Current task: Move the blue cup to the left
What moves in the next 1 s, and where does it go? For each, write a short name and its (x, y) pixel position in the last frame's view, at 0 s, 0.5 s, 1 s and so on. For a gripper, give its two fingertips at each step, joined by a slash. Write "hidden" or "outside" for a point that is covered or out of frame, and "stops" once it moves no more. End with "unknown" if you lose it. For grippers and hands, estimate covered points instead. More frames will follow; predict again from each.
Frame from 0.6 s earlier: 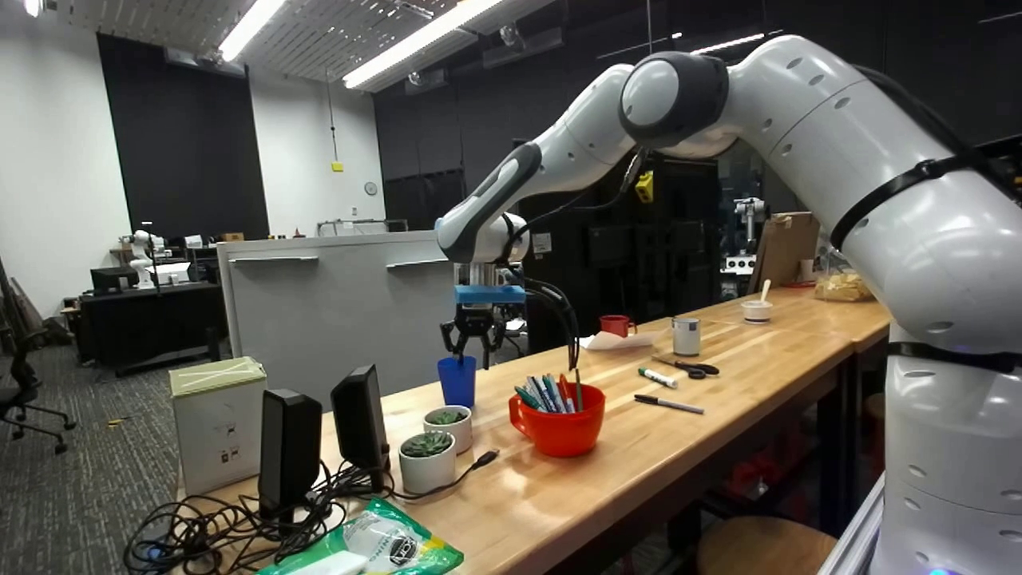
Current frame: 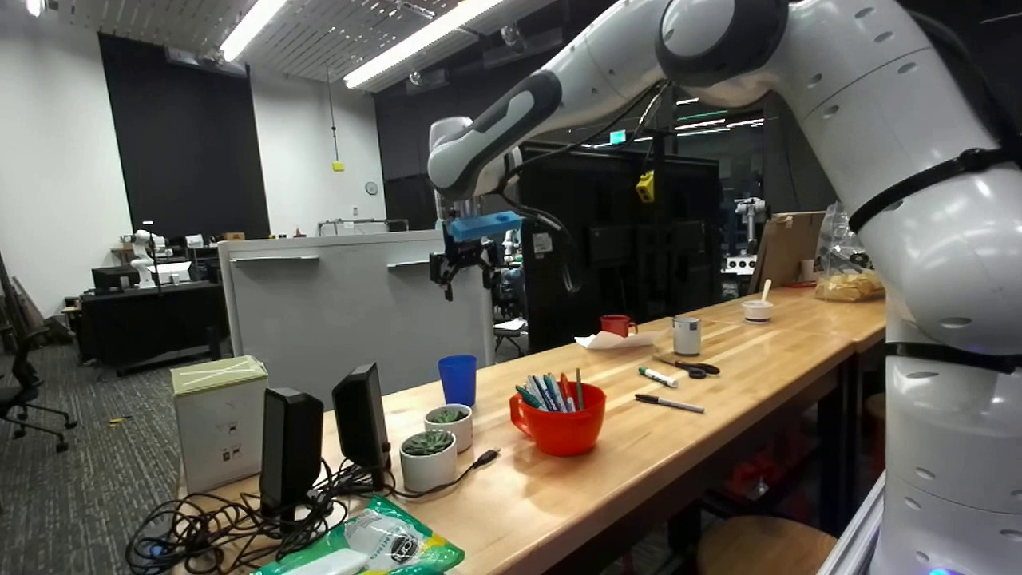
gripper: (485, 290)/(450, 300) (533, 263)/(507, 275) (578, 283)/(554, 295)

